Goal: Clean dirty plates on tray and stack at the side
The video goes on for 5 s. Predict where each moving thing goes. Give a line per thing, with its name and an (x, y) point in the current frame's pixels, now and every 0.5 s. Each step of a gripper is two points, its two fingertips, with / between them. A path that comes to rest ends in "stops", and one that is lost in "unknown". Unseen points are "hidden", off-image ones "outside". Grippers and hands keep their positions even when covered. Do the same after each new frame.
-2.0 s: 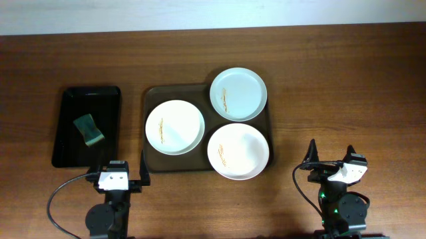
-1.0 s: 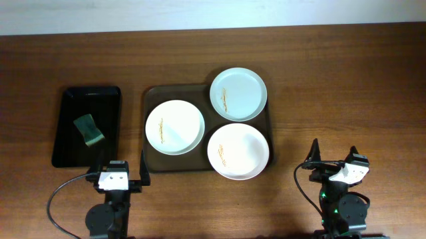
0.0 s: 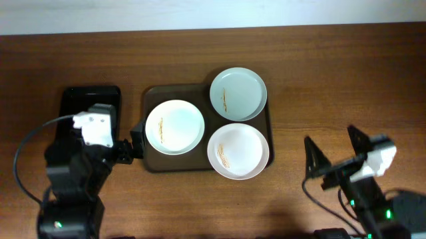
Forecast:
white plate: (175, 127) (175, 127) (175, 127) (173, 127) (172, 126) (164, 131) (182, 114) (182, 114) (179, 118) (175, 123) (176, 120)
green and yellow sponge: hidden (89, 129) (89, 130) (90, 131) (91, 131) (112, 124) (116, 109) (101, 128) (127, 126) (168, 114) (168, 115)
small black tray: (87, 126) (87, 126) (87, 126) (87, 126) (87, 126) (104, 116) (107, 116) (96, 121) (92, 123) stops
robot's left gripper: (102, 116)/(142, 120) (116, 108)/(149, 107) (73, 124)/(102, 110) (78, 129)/(103, 118) (88, 128)/(90, 127) (112, 119)/(112, 119) (117, 104)/(117, 104) (100, 132)/(100, 132) (106, 109)/(106, 109) (166, 117)/(166, 117) (169, 113)/(169, 113)
robot's right gripper: (307, 137)/(347, 126) (248, 85)/(272, 87) (195, 116)/(205, 114) (200, 124)/(200, 124) (199, 124)/(200, 124) (193, 129)/(194, 129) (209, 115)/(209, 115) (209, 115)/(209, 115) (204, 120)/(204, 120) stops

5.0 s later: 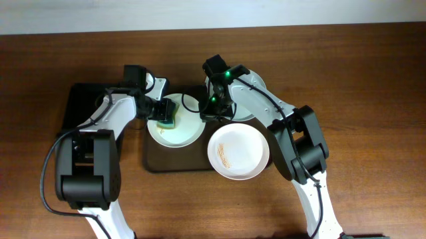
white plate: (176, 120) (178, 129) (172, 129) (172, 128) (172, 126) (172, 126) (172, 129) (172, 132) (183, 126) (194, 120) (219, 114)
green and yellow sponge: (168, 115) (174, 133) (167, 131) (164, 129) (161, 127) (161, 127) (164, 128) (168, 130) (156, 117) (145, 104) (140, 98)
robot's left gripper: (169, 113)/(169, 113) (177, 129)/(177, 129) (171, 130)/(171, 130) (157, 134)/(157, 134) (180, 114)/(180, 114) (182, 117)/(182, 117) (163, 130)/(163, 130) (169, 127)/(169, 127) (143, 95)/(143, 95) stops
robot's right gripper: (203, 121)/(203, 121) (204, 122)/(205, 122) (199, 123)/(200, 123) (199, 124)/(199, 124) (200, 123)/(200, 123) (200, 123)/(200, 123) (198, 127)/(200, 127) (198, 132)/(199, 132) (209, 123)/(210, 123) (221, 112)/(221, 112) (203, 104)/(203, 104)

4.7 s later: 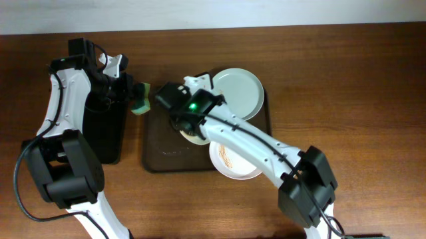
white plate: (200, 118) (236, 111) (273, 104) (308, 98) (313, 108) (314, 111) stops
pale pink plate: (240, 151) (240, 151) (240, 151) (240, 151) (240, 151) (238, 152) (235, 152) (233, 153) (207, 142) (188, 137) (187, 138)
robot's right gripper: (218, 108)/(218, 108) (204, 99)/(204, 99) (222, 100)/(222, 100) (337, 111)/(337, 112) (337, 128)/(337, 129) (323, 104)/(343, 119) (261, 152)/(275, 154) (262, 152)/(265, 152) (217, 139)/(217, 139) (209, 132)/(224, 133) (211, 139)/(216, 139)

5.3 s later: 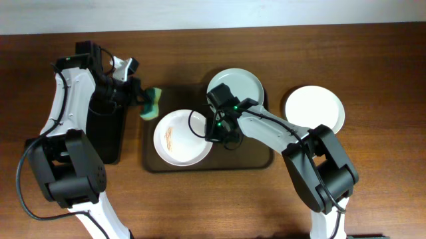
pale pink plate: (184, 137) (185, 135) (185, 128) (185, 125) (184, 133) (184, 135) (184, 134) (193, 129) (211, 121) (228, 113) (269, 102)
green and yellow sponge: (150, 104) (170, 125) (180, 129) (174, 113) (171, 122) (169, 129) (168, 125) (167, 119) (167, 111) (167, 103) (167, 100)
robot's left gripper: (150, 99)/(150, 99) (176, 123)/(176, 123) (172, 126)/(172, 126) (169, 128)/(169, 128) (175, 124)/(175, 124) (171, 122)/(171, 122) (172, 126)/(172, 126) (168, 91)/(168, 91) stops
robot's right gripper: (211, 138)/(211, 138) (212, 134)/(212, 134) (211, 134)/(211, 134) (212, 134)/(212, 134) (212, 135)/(212, 135) (211, 135)/(212, 135) (211, 135)/(212, 135) (220, 134)/(220, 134) (264, 122)/(264, 122) (254, 109)/(254, 109) (260, 117)/(260, 117)

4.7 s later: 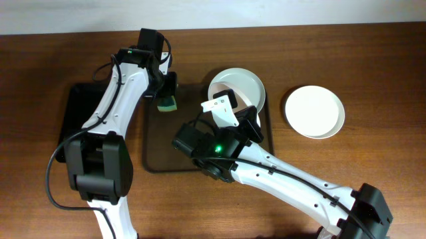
pale pink plate: (236, 110) (297, 95) (311, 99) (313, 106) stops
pale blue plate: (237, 95) (237, 95) (237, 95) (237, 95) (231, 101) (210, 125) (203, 119) (199, 115) (198, 112) (197, 112) (195, 120)
green and yellow sponge: (167, 100) (167, 100) (167, 100) (167, 100) (167, 100) (167, 100) (169, 100) (173, 100) (178, 102) (184, 108) (180, 118)
robot's left gripper: (169, 93)/(169, 93) (169, 92)/(169, 92) (169, 92)/(169, 92) (169, 92)/(169, 92) (169, 91)/(169, 91) (169, 91)/(169, 91) (169, 93)/(169, 93) (178, 103)/(178, 103) (204, 117)/(204, 117) (185, 101)/(185, 101) (189, 101)/(189, 101)
robot's right gripper: (254, 109)/(254, 109) (314, 103)/(314, 103) (341, 118)/(342, 119) (284, 82)/(292, 85) (255, 98)/(264, 100) (236, 124)/(242, 125) (232, 116)/(237, 115) (224, 124)/(224, 125) stops

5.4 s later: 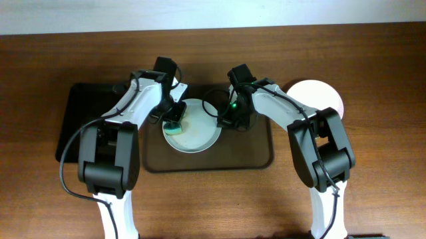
pale blue plate: (192, 125) (194, 116) (193, 121) (224, 109) (227, 97) (233, 94) (256, 98) (287, 102) (313, 106) stops
green and yellow sponge: (174, 123) (186, 110) (164, 98) (161, 96) (161, 96) (161, 96) (160, 96) (141, 99) (120, 107) (99, 125) (100, 121)
robot's left gripper: (176, 121)/(176, 121) (188, 106)/(188, 106) (167, 93)/(167, 93) (163, 91)/(163, 91) (163, 91)/(163, 91) (163, 91)/(163, 91) (163, 91)/(163, 91) (163, 91)/(163, 91) (109, 94)/(109, 94) (98, 118)/(98, 118) (48, 89)/(85, 75)
robot's right gripper: (219, 126)/(219, 126) (221, 124)/(221, 124) (221, 127)/(221, 127) (253, 110)/(253, 110) (244, 98)/(244, 98) (242, 100)/(242, 100) (287, 100)/(287, 100) (337, 110)/(346, 116) (259, 98)/(288, 103) (256, 109)/(286, 114) (266, 86)/(302, 89)

